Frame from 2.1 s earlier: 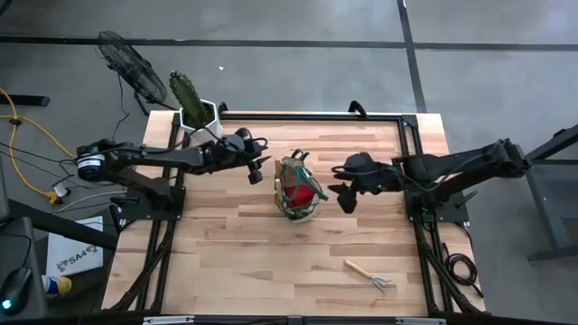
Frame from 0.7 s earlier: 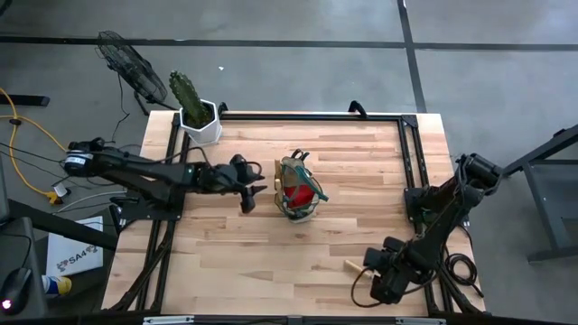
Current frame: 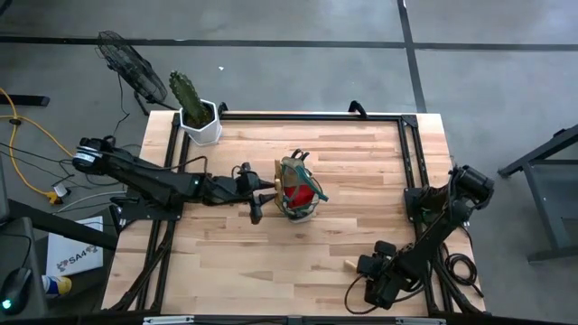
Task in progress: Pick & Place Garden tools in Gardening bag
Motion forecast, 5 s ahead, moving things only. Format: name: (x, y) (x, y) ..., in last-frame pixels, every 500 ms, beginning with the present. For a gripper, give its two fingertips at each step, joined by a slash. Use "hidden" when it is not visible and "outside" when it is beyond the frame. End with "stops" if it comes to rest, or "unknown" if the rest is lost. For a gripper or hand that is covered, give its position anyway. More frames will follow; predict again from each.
wooden-handled hand rake: (368, 275) (368, 275) (368, 275) (367, 273) (361, 260) (352, 237) (342, 210) (339, 194) stops
robot's left gripper: (276, 186)/(279, 194) (290, 195)/(292, 204) (288, 208)/(290, 217) (288, 210)/(290, 219) (293, 213)/(294, 222) (304, 213)/(305, 223) (323, 198)/(327, 208) (314, 182)/(321, 190) (312, 177)/(319, 185) stops
robot's right gripper: (367, 280)/(370, 268) (365, 277)/(369, 266) (367, 277)/(370, 270) (365, 272)/(366, 270) (357, 265)/(358, 262) (345, 237)/(346, 234) (331, 198)/(333, 196) (329, 184)/(331, 182) stops

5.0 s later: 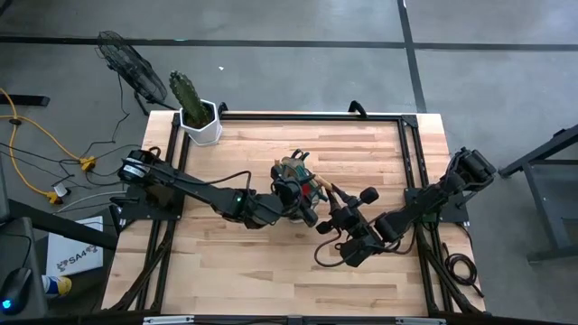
wooden-handled hand rake: (335, 192) (334, 192) (331, 199) (328, 206) (325, 212) (329, 214) (324, 215) (323, 215) (323, 214) (322, 215) (323, 205)
robot's left gripper: (315, 174)/(322, 182) (321, 170)/(327, 178) (324, 175)/(326, 179) (324, 179)/(326, 183) (331, 204)/(331, 209) (332, 210)/(331, 215) (330, 214)/(328, 218) (329, 214)/(328, 218) (328, 215)/(327, 219) (328, 214)/(327, 219) (331, 200)/(327, 216)
robot's right gripper: (328, 186)/(331, 184) (328, 186)/(331, 184) (328, 185)/(330, 183) (320, 207)/(327, 197) (344, 224)/(346, 211) (343, 220)/(343, 207) (332, 221)/(329, 208) (322, 227)/(318, 214) (322, 226)/(318, 214) (320, 219)/(319, 215) (320, 206)/(320, 202)

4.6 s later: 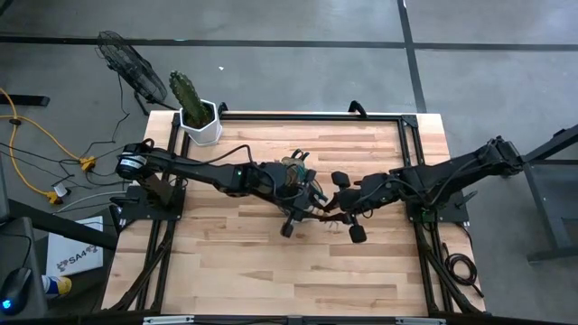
wooden-handled hand rake: (322, 215) (323, 202) (338, 188) (341, 180) (334, 177) (327, 176) (320, 176) (316, 177) stops
robot's left gripper: (328, 214)/(327, 218) (330, 196)/(327, 212) (320, 196)/(321, 212) (304, 202)/(304, 218) (287, 195)/(289, 211) (264, 198)/(267, 213) (256, 202)/(260, 216) stops
robot's right gripper: (320, 218)/(319, 214) (323, 202)/(323, 198) (334, 183)/(335, 179) (336, 180)/(336, 176) (328, 172)/(329, 168) (317, 171)/(318, 167) (313, 170)/(314, 167) (312, 174)/(313, 171) stops

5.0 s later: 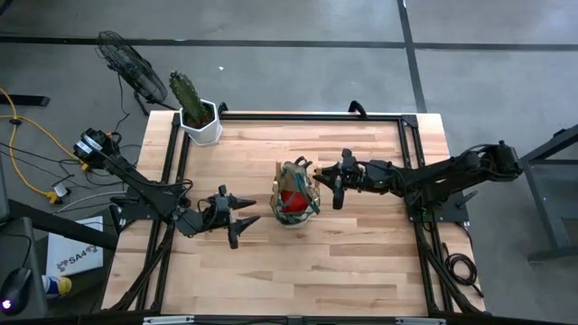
robot's right gripper: (313, 176)/(313, 173) (308, 178)/(309, 175) (308, 189)/(308, 186) (308, 181)/(309, 178) (309, 177)/(310, 174) (309, 181)/(309, 177) (309, 180)/(309, 176) (308, 183)/(308, 180) (308, 181)/(308, 178) (306, 178)/(307, 175) (306, 177)/(307, 173)

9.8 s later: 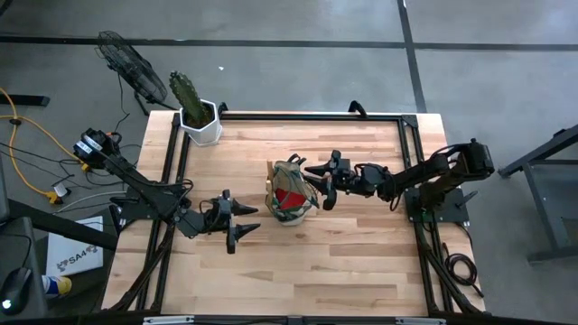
robot's right gripper: (303, 176)/(304, 170) (303, 179)/(303, 172) (294, 182)/(294, 175) (289, 182)/(289, 175) (283, 187)/(283, 180) (283, 185)/(283, 179) (283, 185)/(283, 178) (287, 185)/(287, 177) (296, 186)/(296, 178) (298, 190)/(297, 175) (302, 193)/(300, 178)

